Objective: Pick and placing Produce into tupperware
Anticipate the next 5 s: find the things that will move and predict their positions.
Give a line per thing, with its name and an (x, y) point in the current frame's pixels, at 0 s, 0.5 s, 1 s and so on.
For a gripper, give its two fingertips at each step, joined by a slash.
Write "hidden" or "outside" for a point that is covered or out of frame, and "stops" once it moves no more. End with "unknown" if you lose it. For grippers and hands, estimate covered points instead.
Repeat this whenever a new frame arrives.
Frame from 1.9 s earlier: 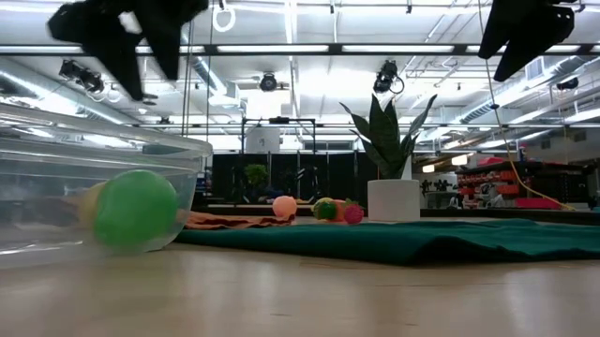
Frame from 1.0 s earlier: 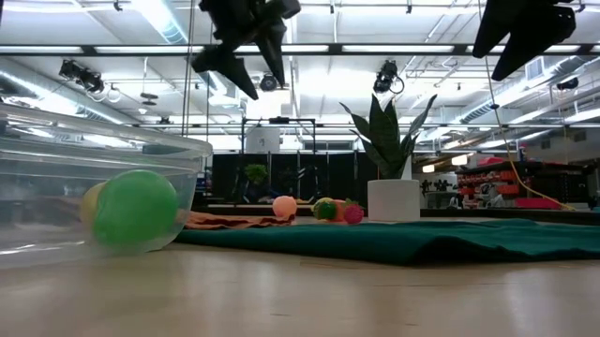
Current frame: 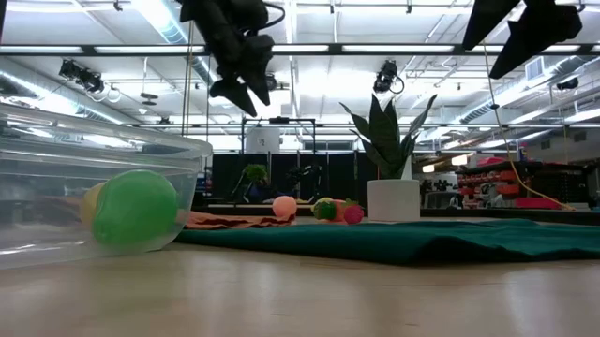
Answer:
robot's left gripper: (255, 115)/(267, 105) (254, 130)/(265, 122) (257, 159)/(269, 153) (275, 154)/(286, 149) (265, 176)/(282, 173) (273, 187)/(295, 184) (275, 195)/(296, 197) (278, 195)/(299, 196) (272, 207)/(293, 207) (276, 208)/(298, 208) (280, 208)/(296, 208)
robot's right gripper: (466, 51)/(490, 77) (451, 50)/(480, 75) (430, 81)/(454, 91) (420, 102)/(441, 107) (400, 93)/(426, 106) stops

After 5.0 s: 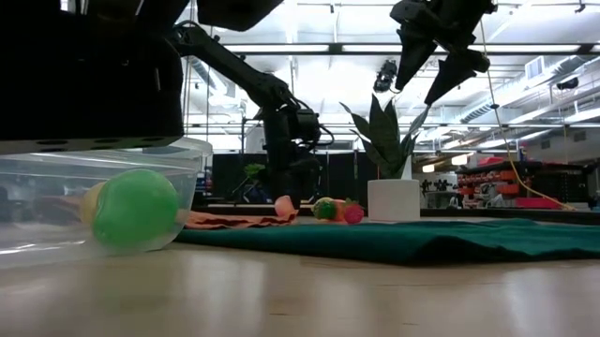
pink toy peach: (287, 208) (288, 208) (280, 200) (272, 192) (270, 195) (270, 201) (270, 207) stops
robot's left gripper: (280, 208)/(296, 208) (281, 208)/(296, 207) (280, 187)/(295, 185) (263, 172)/(277, 168) (268, 140)/(277, 136) (263, 160)/(271, 158) (254, 192)/(270, 193) (263, 193)/(283, 192) (262, 194)/(289, 192) (246, 211)/(275, 215) (257, 212)/(289, 213)
robot's right gripper: (397, 91)/(423, 104) (397, 91)/(423, 104) (397, 91)/(423, 104) (407, 97)/(431, 107) (430, 97)/(449, 103) (438, 60)/(460, 74) (435, 67)/(459, 81) (433, 67)/(459, 82) (428, 64)/(455, 81) stops

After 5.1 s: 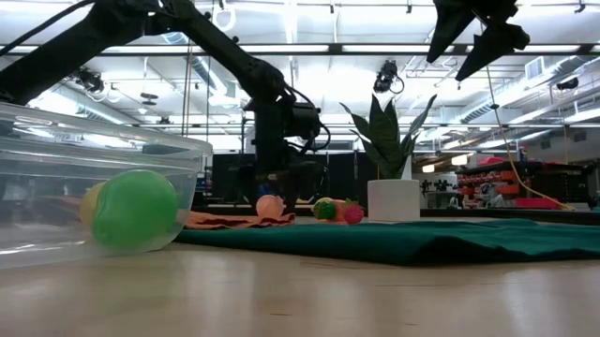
pink toy peach: (270, 208) (270, 208) (267, 190) (265, 172) (262, 154) (235, 89) (216, 30) (176, 13) (118, 65) (60, 116) (39, 168)
robot's left gripper: (257, 212)/(289, 213) (257, 212)/(289, 213) (264, 212)/(284, 212) (262, 211)/(280, 211) (257, 162)/(269, 158) (229, 105)/(239, 96) (211, 50)/(222, 27) (172, 20)/outside (86, 34)/(79, 14) (63, 140)/(73, 129) (37, 188)/(55, 184)
robot's right gripper: (429, 64)/(454, 80) (429, 64)/(454, 80) (429, 64)/(454, 80) (429, 64)/(453, 80) (430, 65)/(453, 80) (431, 66)/(453, 80) (438, 65)/(457, 82) (447, 42)/(466, 68) outside/(490, 39) outside/(488, 26) outside/(494, 21)

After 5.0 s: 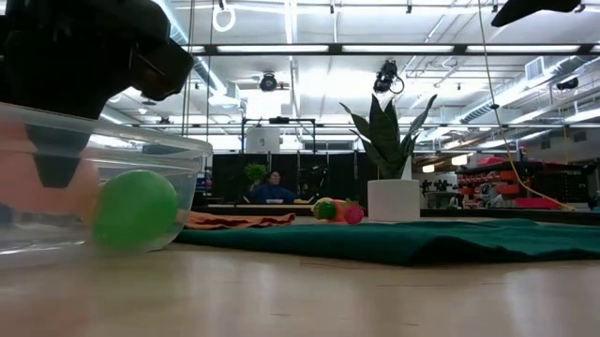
pink toy peach: (39, 168) (39, 168) (41, 168) (35, 184) (28, 199) (26, 205) stops
robot's left gripper: (37, 188)/(55, 184) (39, 188)/(55, 185) (41, 189)/(59, 185) (46, 189)/(66, 182) (44, 189)/(67, 182) (49, 189)/(74, 181) (74, 116)/(101, 91) (197, 73)/(224, 53) (219, 85)/(245, 70) (273, 93)/(293, 75) (280, 95)/(299, 79)
robot's right gripper: outside/(494, 21) outside/(494, 21) outside/(494, 21) outside/(494, 21) outside/(494, 21) outside/(494, 21) outside/(494, 21) outside/(492, 22) outside/(475, 33) (424, 36)/(441, 64) (379, 35)/(392, 65)

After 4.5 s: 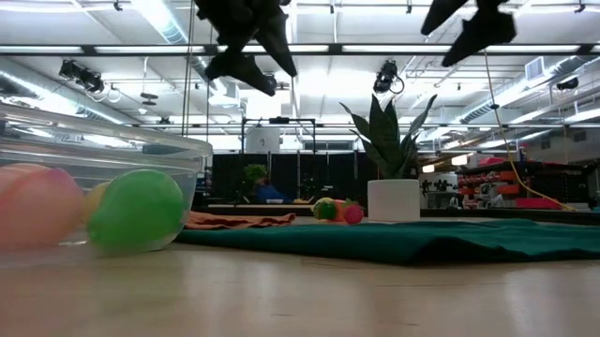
robot's left gripper: (273, 93)/(293, 75) (280, 95)/(299, 79) (281, 98)/(296, 83) (283, 97)/(296, 83) (277, 102)/(290, 89) (277, 102)/(290, 89) (277, 103)/(287, 91) (264, 123)/(273, 115) (216, 120)/(222, 112) (208, 107)/(214, 98) (209, 106)/(214, 98)
robot's right gripper: (424, 36)/(441, 64) (379, 35)/(392, 65) (351, 17)/(364, 49) (366, 34)/(377, 67) (426, 85)/(437, 109) (419, 165)/(433, 176) (372, 182)/(389, 189) (364, 185)/(382, 191) (352, 186)/(372, 192) (327, 214)/(349, 215) (326, 221)/(344, 222)

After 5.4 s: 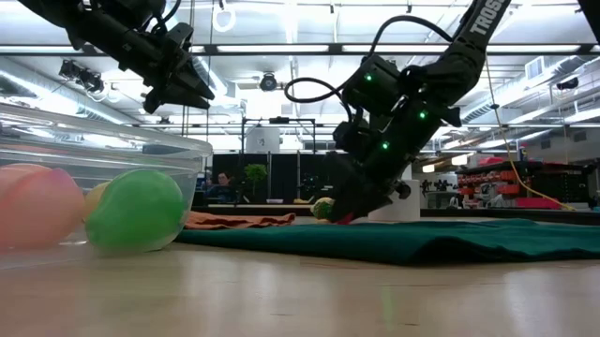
pink toy peach: (27, 207) (27, 207) (27, 207) (27, 207) (27, 207) (27, 207) (27, 207) (27, 207) (27, 207) (32, 203) (41, 206)
red toy strawberry: (344, 213) (292, 155) (267, 103) (242, 51) (228, 8) (164, 0) (113, 52) (69, 116) (63, 139) hidden hidden
clear plastic tupperware: (89, 185) (89, 185) (89, 185) (89, 185) (89, 185) (89, 185) (89, 185) (89, 185) (89, 185) (94, 183) (102, 184)
green toy fruit: (137, 210) (137, 210) (137, 210) (137, 210) (137, 210) (137, 210) (137, 210) (137, 210) (137, 210) (142, 210) (154, 210)
robot's left gripper: (209, 106)/(214, 98) (209, 105)/(214, 98) (205, 110)/(210, 103) (203, 113)/(207, 106) (204, 112)/(208, 103) (199, 117)/(203, 109) (196, 120)/(200, 114) (193, 124)/(197, 117) stops
robot's right gripper: (331, 223)/(339, 223) (276, 161)/(283, 163) (239, 94)/(244, 103) (225, 47)/(228, 64) outside/(216, 15) outside (69, 18)/(79, 38) (38, 131)/(50, 143) (39, 140)/(52, 151) (64, 163)/(79, 172) (59, 153)/(78, 164)

